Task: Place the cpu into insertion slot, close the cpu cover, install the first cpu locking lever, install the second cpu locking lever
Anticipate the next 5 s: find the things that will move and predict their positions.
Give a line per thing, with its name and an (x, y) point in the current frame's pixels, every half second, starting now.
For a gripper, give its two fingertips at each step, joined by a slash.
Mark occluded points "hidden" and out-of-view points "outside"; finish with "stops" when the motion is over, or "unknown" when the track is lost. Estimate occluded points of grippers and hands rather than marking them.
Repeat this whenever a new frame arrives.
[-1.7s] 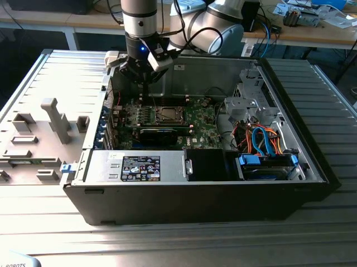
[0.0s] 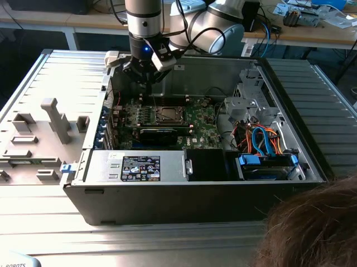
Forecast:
metal CPU locking lever: (154, 101) (154, 101) (154, 100) (154, 100) (156, 100) (158, 100) (161, 100) (164, 101) stops

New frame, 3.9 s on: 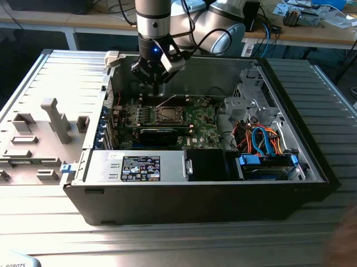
gripper: (156, 95)/(156, 95) (156, 95)/(156, 95) (156, 95)/(156, 95) (156, 96)/(156, 96) (157, 96)/(156, 96) (158, 98)/(157, 98) (158, 99)/(158, 99) (159, 100)/(159, 100) stops

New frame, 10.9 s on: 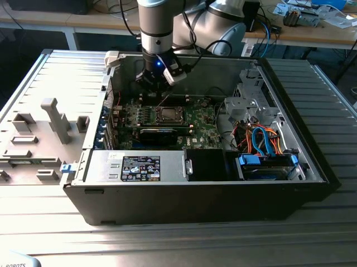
metal CPU locking lever: (163, 100) (164, 101) (165, 101) (166, 102) (167, 102) (168, 103) (168, 105) stops
gripper: (159, 100)/(159, 100) (158, 100)/(158, 100) (158, 102)/(158, 102) (159, 103)/(158, 103) (161, 104)/(161, 104) (162, 105)/(162, 105) (165, 106)/(164, 106) (167, 106)/(167, 106) (169, 106)/(168, 106) (171, 107)/(171, 107) (173, 107)/(173, 107)

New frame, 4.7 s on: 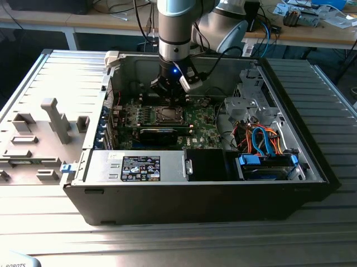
gripper: (172, 107)/(172, 107) (174, 107)/(174, 107) (175, 108)/(175, 108) (176, 108)/(176, 108) (177, 106)/(177, 106) (175, 105)/(175, 105) (168, 104)/(168, 104) (163, 103)/(163, 103) stops

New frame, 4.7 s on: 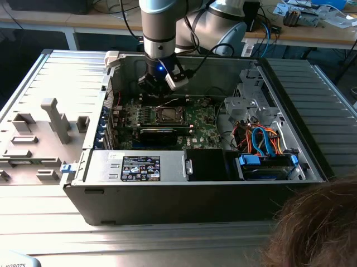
gripper: (162, 103)/(161, 103) (162, 103)/(161, 103) (161, 104)/(161, 104) (161, 104)/(161, 104) (161, 104)/(161, 104) (161, 105)/(161, 105) (162, 105)/(162, 105) (166, 105)/(166, 105) (169, 105)/(169, 105) (171, 105)/(170, 105) (172, 106)/(172, 106)

